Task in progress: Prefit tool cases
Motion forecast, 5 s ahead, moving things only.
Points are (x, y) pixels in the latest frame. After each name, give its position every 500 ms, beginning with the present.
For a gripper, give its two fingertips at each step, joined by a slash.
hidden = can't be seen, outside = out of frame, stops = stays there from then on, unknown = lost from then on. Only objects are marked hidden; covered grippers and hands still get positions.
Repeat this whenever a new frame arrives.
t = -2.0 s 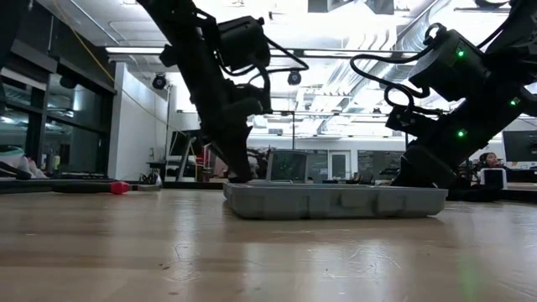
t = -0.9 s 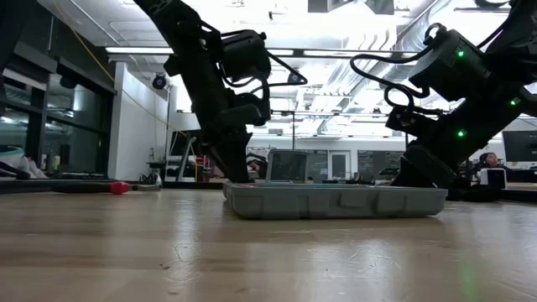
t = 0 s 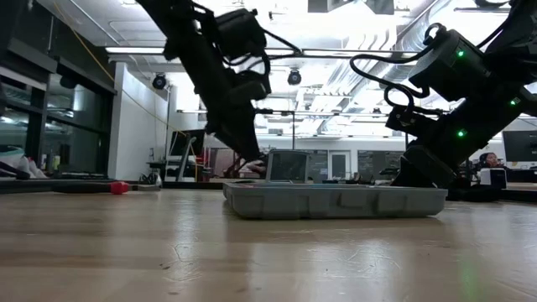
red and black handled pliers: (107, 187) (107, 187) (107, 187) (107, 187) (107, 187) (107, 187) (107, 187) (107, 187) (107, 187) (128, 179) (207, 145)
robot's left gripper: (253, 160)/(258, 158) (249, 185)/(250, 185) (235, 170)/(237, 170) (226, 179)/(228, 179) (241, 188)/(242, 188) (229, 150)/(231, 150) (158, 151)/(159, 154) (100, 172)/(104, 180) (95, 196)/(102, 200) (114, 192)/(116, 193) (200, 149)/(202, 148)
robot's right gripper: (386, 204)/(386, 204) (386, 204)/(386, 204) (386, 204)/(386, 204) (386, 204)/(386, 204) (386, 203)/(386, 203) (386, 203)/(386, 203) (386, 204)/(386, 204) (387, 204)/(387, 204) (387, 204)/(387, 204) (384, 202)/(384, 202) (381, 183)/(381, 183)

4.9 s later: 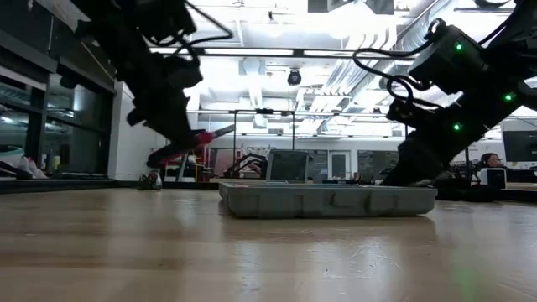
grey plastic tool case: (327, 200) (327, 200) (326, 200) (326, 200) (328, 201) (343, 204) (336, 203) (324, 202) (319, 201) stops
red and black handled pliers: (190, 145) (274, 146) (277, 167) (274, 182) (274, 182) hidden hidden hidden hidden hidden hidden
robot's left gripper: (190, 149)/(192, 148) (270, 148)/(272, 148) (275, 175)/(277, 175) (274, 173)/(284, 171) (272, 171)/(273, 171) (285, 156)/(285, 156) (286, 195)/(286, 195) (291, 126)/(291, 126) (293, 141)/(293, 141) stops
robot's right gripper: (382, 188)/(382, 188) (380, 180)/(380, 180) (383, 182)/(383, 182) (383, 182)/(383, 182) (380, 180)/(380, 180) (380, 181)/(380, 181) (378, 180)/(378, 180) (357, 134)/(357, 134) (362, 145)/(362, 145) (379, 181)/(379, 181) (367, 193)/(367, 193)

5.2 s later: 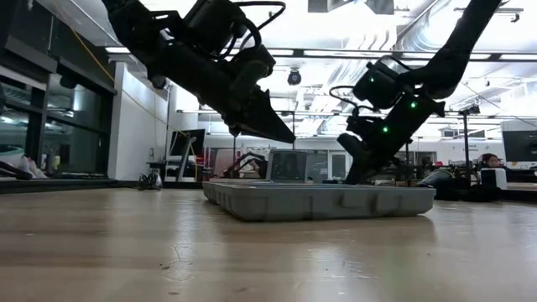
robot's right gripper: (350, 190)/(350, 190) (359, 159)/(359, 159) (380, 182)/(381, 182) (368, 181)/(374, 181) (372, 180)/(379, 179) (371, 168)/(380, 169) (374, 173)/(382, 173) (373, 201)/(382, 199) (376, 199)/(377, 199) (359, 162)/(359, 162) (343, 126)/(343, 126)

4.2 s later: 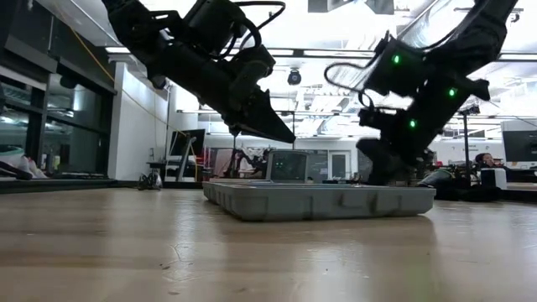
red tape measure: hidden hidden hidden (328, 136) (313, 150) (282, 154) (272, 161) (276, 165) (280, 165) (293, 175) (299, 181)
robot's left gripper: (294, 138)/(294, 138) (294, 138)/(294, 138) (294, 138)/(294, 138) (294, 138)/(294, 138) (296, 137)/(296, 137) (296, 136)/(296, 136) (281, 156)/(281, 156) (276, 161)/(276, 161) (274, 158)/(274, 158) (277, 172)/(277, 172) (277, 173)/(277, 173)
robot's right gripper: (369, 191)/(369, 191) (354, 143)/(354, 143) (341, 121)/(341, 121) (335, 109)/(335, 109) (317, 123)/(317, 123) (296, 122)/(296, 122) (285, 146)/(285, 146) (301, 163)/(301, 163) (305, 168)/(305, 168) stops

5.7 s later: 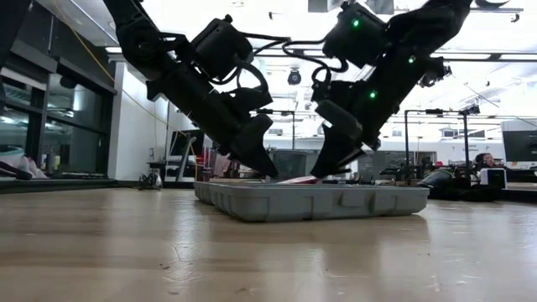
robot's left gripper: (277, 173)/(277, 173) (277, 174)/(277, 174) (258, 148)/(258, 148) (252, 148)/(252, 148) (238, 81)/(238, 81) (221, 76)/(221, 76) stops
robot's right gripper: (317, 174)/(321, 174) (319, 79)/(323, 81) (301, 154)/(301, 154) (293, 143)/(293, 143) (258, 74)/(258, 74) (243, 145)/(243, 145) (240, 145)/(240, 145) (239, 94)/(239, 94) (238, 111)/(238, 111) (241, 142)/(241, 142) (242, 145)/(242, 145)

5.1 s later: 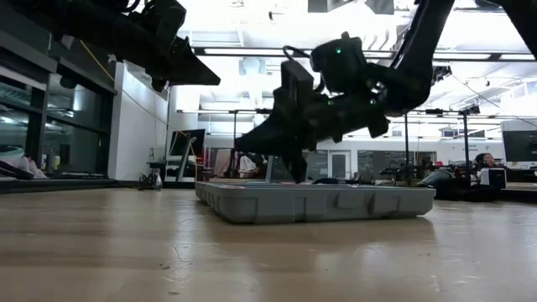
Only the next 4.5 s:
robot's left gripper: (221, 80)/(221, 80) (221, 80)/(221, 80) (220, 81)/(220, 81) (233, 110)/(233, 110) (237, 125)/(237, 125) (192, 114)/(192, 114) (202, 112)/(202, 112) (217, 113)/(217, 113) (222, 122)/(222, 122) (239, 120)/(239, 120)
robot's right gripper: (238, 146)/(238, 146) (240, 112)/(240, 112) (245, 130)/(245, 130) (262, 168)/(262, 168) (252, 140)/(252, 140) (235, 121)/(235, 121) (249, 132)/(249, 132) (276, 166)/(276, 166) (267, 193)/(267, 193) (307, 155)/(307, 155)

